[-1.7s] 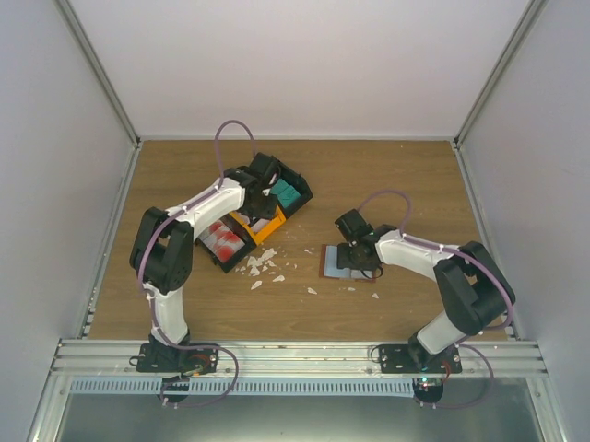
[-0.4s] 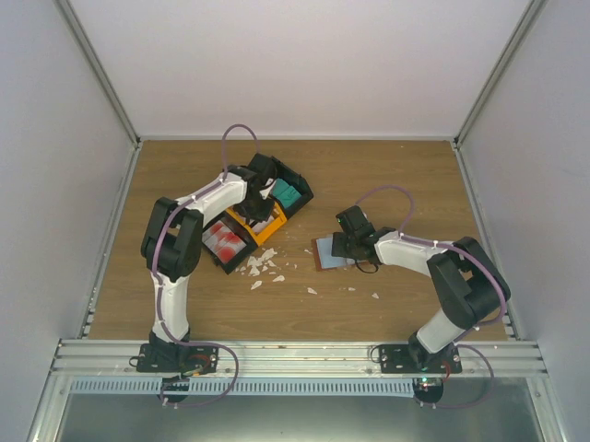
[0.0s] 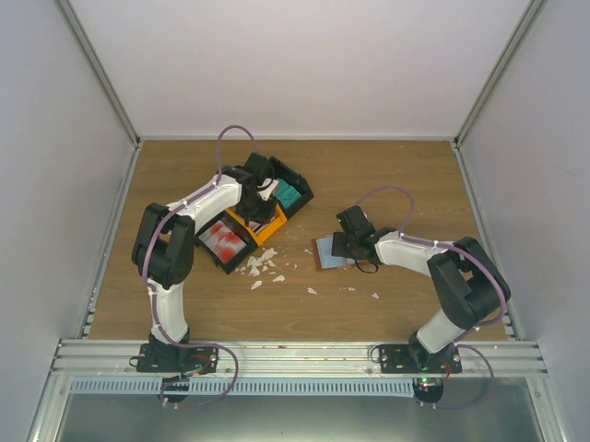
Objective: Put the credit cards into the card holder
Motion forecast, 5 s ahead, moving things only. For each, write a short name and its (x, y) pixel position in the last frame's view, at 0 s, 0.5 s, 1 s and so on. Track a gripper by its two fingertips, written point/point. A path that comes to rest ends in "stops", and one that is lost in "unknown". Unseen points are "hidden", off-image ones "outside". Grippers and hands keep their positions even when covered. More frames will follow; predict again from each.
robot's left gripper: (263, 220)/(269, 221) (267, 225)/(273, 226) (262, 223)/(275, 226) (265, 228)/(277, 232) (265, 228)/(276, 232) (265, 227)/(274, 230) (266, 225)/(272, 228) (259, 222)/(260, 222) (255, 221)/(264, 224) (254, 217)/(265, 221) (256, 218)/(261, 219)
robot's right gripper: (334, 246)/(352, 249) (333, 246)/(352, 249) (333, 246)/(351, 249) (327, 241)/(345, 244) stops

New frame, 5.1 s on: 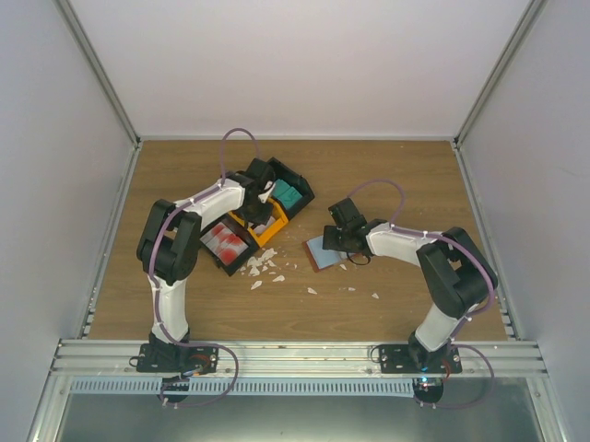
robot's left gripper: (257, 218)/(261, 220) (264, 226)/(269, 228) (254, 220)/(265, 224) (256, 221)/(266, 224) (264, 224)/(271, 226) (274, 229)/(280, 231) (274, 234)/(286, 238) (269, 232)/(287, 239) (272, 235)/(284, 239) (274, 237)/(282, 240) (275, 233)/(279, 235)

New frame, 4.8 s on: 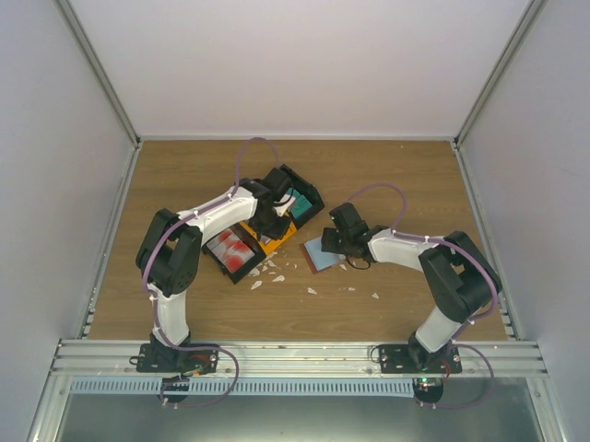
white credit card with pink pattern: (266, 227) (266, 227) (268, 223) (273, 212) (277, 201) (293, 191) (311, 188) (328, 185) (349, 226) (339, 247) (338, 250)
robot's left gripper: (275, 234)/(281, 236) (275, 233)/(280, 235) (276, 233)/(280, 235) (276, 229)/(277, 230) (273, 212)/(274, 212) (302, 184)/(303, 185) (319, 183)/(319, 183) (306, 192)/(319, 192) (297, 239)/(311, 238) (294, 261)/(309, 260) (304, 254)/(313, 255)
robot's right gripper: (322, 241)/(340, 243) (322, 241)/(340, 243) (322, 241)/(340, 243) (322, 241)/(340, 243) (321, 243)/(339, 245) (317, 194)/(331, 194) (323, 195)/(324, 194) (330, 195)/(330, 195) (353, 234)/(354, 234) (344, 254)/(345, 254) (340, 254)/(340, 255)

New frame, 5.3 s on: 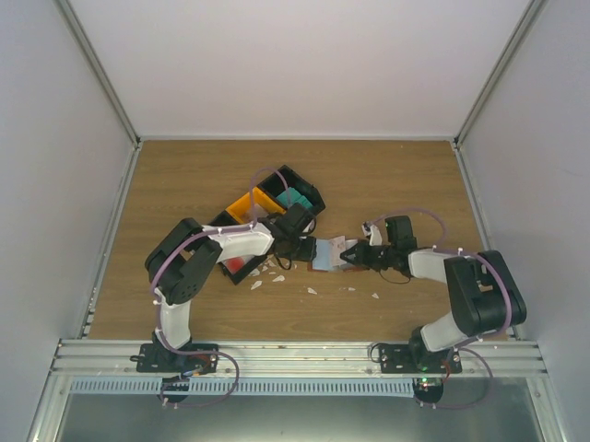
brown card holder with clear sleeves: (336, 255) (336, 259) (337, 261) (343, 262) (349, 262) (351, 262) stops
white credit card with pink pattern: (338, 251) (336, 257) (333, 259) (337, 261) (340, 262) (343, 262) stops
robot's left gripper: (307, 254)/(316, 255) (309, 256)/(315, 256) (310, 256)/(315, 257) (315, 264)/(320, 265) (315, 263)/(321, 264) (315, 262)/(323, 263) (320, 256)/(326, 256) (329, 250)/(334, 250) (324, 250)/(330, 251) (328, 252)/(335, 252) (332, 255)/(337, 255)
robot's right gripper: (341, 256)/(341, 256) (338, 263)/(338, 263) (334, 264)/(338, 266) (337, 266)/(343, 268) (334, 260)/(352, 265) (344, 257)/(361, 260) (352, 258)/(371, 260) (351, 265)/(358, 266) (357, 265)/(360, 265) (358, 267)/(361, 268) (353, 264)/(358, 265)

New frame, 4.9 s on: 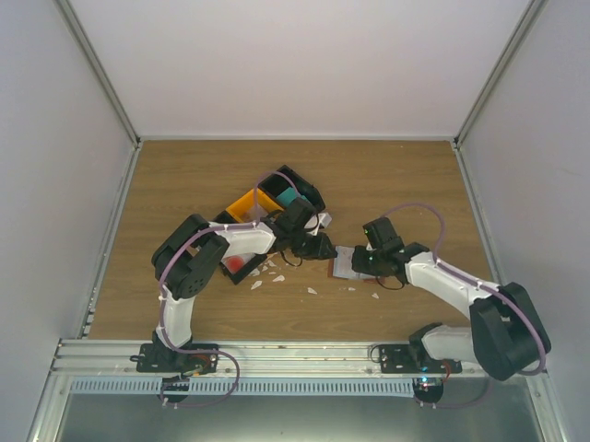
robot's right gripper: (353, 261)/(359, 263) (355, 268)/(358, 269) (356, 268)/(357, 268) (356, 267)/(356, 267) (356, 267)/(356, 267) (357, 267)/(357, 267) (360, 267)/(361, 267) (356, 257)/(368, 260) (358, 267)/(375, 270) stops

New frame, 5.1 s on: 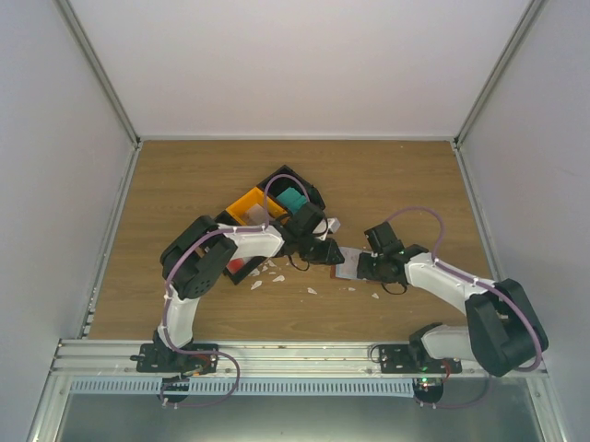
robot's right gripper: (358, 268)/(374, 271) (357, 266)/(371, 268) (358, 266)/(370, 268) (354, 261)/(367, 263) (356, 260)/(365, 261) (356, 259)/(364, 261) (356, 259)/(364, 260) (353, 265)/(365, 266) stops

